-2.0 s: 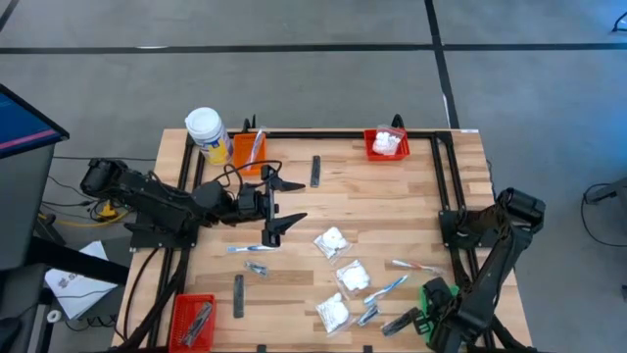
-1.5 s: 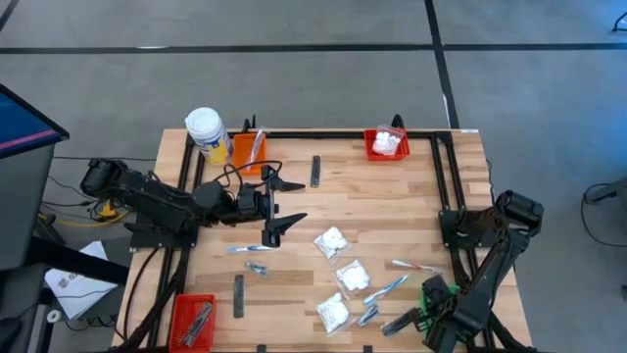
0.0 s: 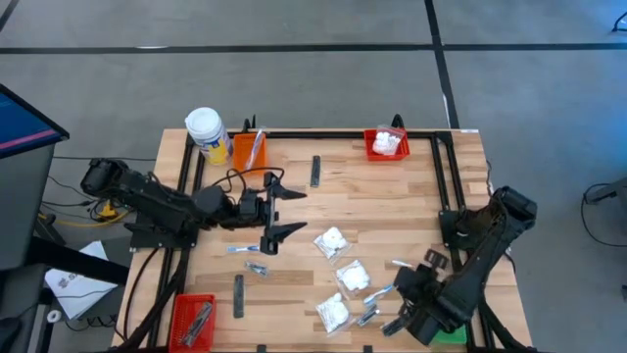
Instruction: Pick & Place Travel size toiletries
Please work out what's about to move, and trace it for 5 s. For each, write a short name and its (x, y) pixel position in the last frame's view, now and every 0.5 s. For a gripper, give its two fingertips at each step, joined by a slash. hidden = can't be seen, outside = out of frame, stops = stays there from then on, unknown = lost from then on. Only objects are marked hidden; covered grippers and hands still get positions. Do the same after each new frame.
robot's left gripper: (307, 196)/(307, 223) (306, 216)/(303, 243) (303, 235)/(297, 262) (303, 234)/(298, 262) (304, 230)/(301, 256) (305, 221)/(305, 247) (310, 206)/(314, 226) (313, 225)/(317, 234) (330, 227)/(334, 237) (318, 225)/(324, 234) (323, 234)/(328, 242)
robot's right gripper: (408, 281)/(412, 273) (387, 268)/(389, 259) (374, 264)/(375, 257) (372, 254)/(373, 248) (373, 247)/(374, 240) (363, 208)/(365, 200) (360, 198)/(364, 187) (358, 204)/(366, 184) stops

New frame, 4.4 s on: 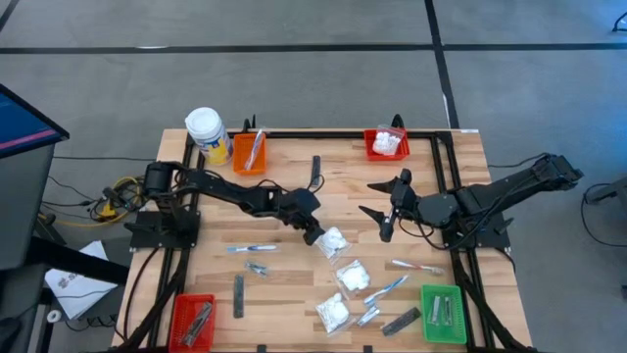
bag of cotton balls: (333, 243) (333, 242) (333, 242) (331, 230) (326, 201) stops
robot's left gripper: (318, 225)/(324, 234) (321, 233)/(326, 242) (325, 235)/(328, 240) (333, 229)/(333, 229) (315, 198)/(315, 198) (310, 195)/(310, 195) (313, 200)/(313, 200) stops
robot's right gripper: (359, 206)/(368, 186) (360, 206)/(368, 186) (360, 206)/(368, 187) (360, 207)/(369, 187) (358, 203)/(367, 184) (342, 209)/(351, 189) (339, 210)/(347, 190) (338, 220)/(342, 199) (326, 222)/(331, 201) (335, 228)/(338, 206) (334, 217)/(337, 202)

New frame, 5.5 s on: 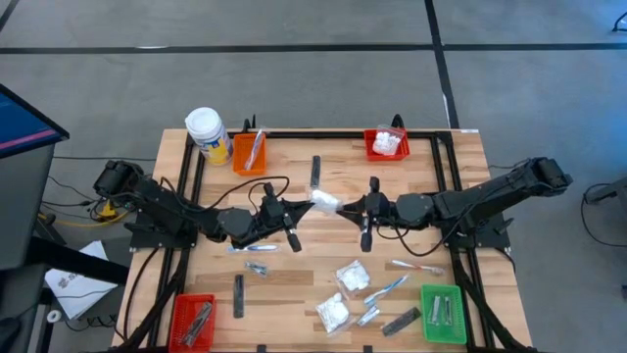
bag of cotton balls: (326, 202) (328, 199) (336, 193) (355, 180) (371, 157) (382, 137) (388, 140) (389, 144) stops
robot's left gripper: (314, 202)/(314, 202) (313, 200)/(314, 202) (305, 188)/(316, 204) stops
robot's right gripper: (336, 210)/(336, 208) (341, 203)/(341, 203) (348, 196)/(348, 196) (375, 180)/(375, 180) (389, 156)/(389, 156) (402, 130)/(402, 130) (401, 139)/(401, 139) (407, 142)/(407, 142) (402, 142)/(402, 142) (403, 142)/(403, 142) (395, 141)/(397, 137)

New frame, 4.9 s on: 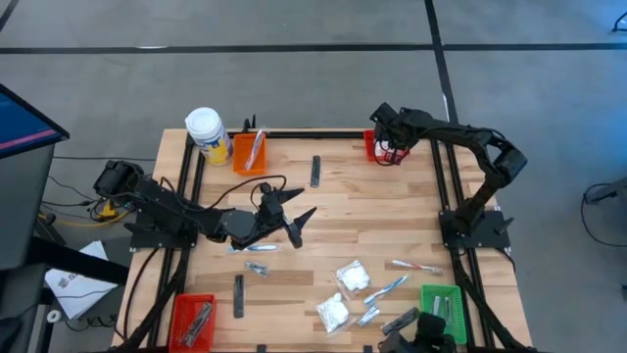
robot's right gripper: (397, 140)/(398, 137) (386, 134)/(388, 129) (382, 141)/(385, 136) (373, 144)/(376, 139) (374, 149)/(377, 145) (379, 149)/(382, 144) (372, 149)/(376, 145) (374, 148)/(377, 144) (376, 150)/(378, 148) (385, 144)/(385, 144) (380, 126)/(381, 125)

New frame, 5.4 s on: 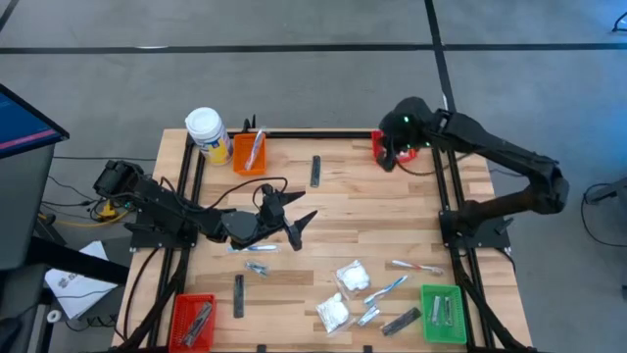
wrapped black comb: (315, 171) (315, 171) (315, 171) (315, 171) (315, 171) (315, 171) (315, 171) (315, 171) (315, 195) (316, 208) (318, 219)
robot's left gripper: (306, 192)/(317, 210) (306, 192)/(317, 210) (303, 185)/(314, 198) (317, 187)/(318, 187) (320, 175)/(320, 175) (319, 163)/(319, 163) (315, 157)/(315, 157) (315, 177)/(315, 177) (311, 204)/(311, 204) (319, 223)/(319, 223) (312, 215)/(312, 215)
robot's right gripper: (376, 144)/(376, 144) (362, 178)/(362, 178) (358, 191)/(358, 191) (358, 193)/(358, 193) (358, 196)/(358, 195) (359, 198)/(359, 197) (359, 198)/(359, 197) (359, 198)/(359, 197) (361, 198)/(361, 197) (357, 204)/(357, 203) (328, 209)/(328, 209)

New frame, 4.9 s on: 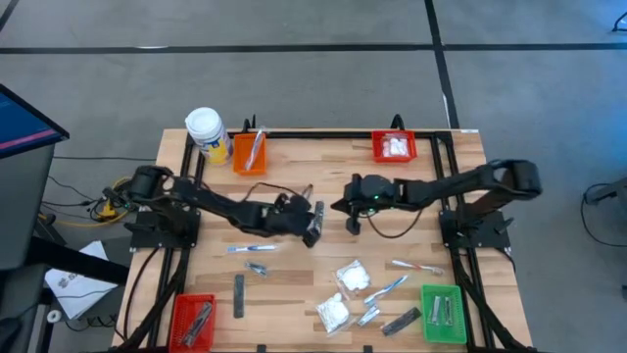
robot's right gripper: (330, 207)/(330, 207) (326, 218)/(326, 218) (320, 223)/(320, 223) stops

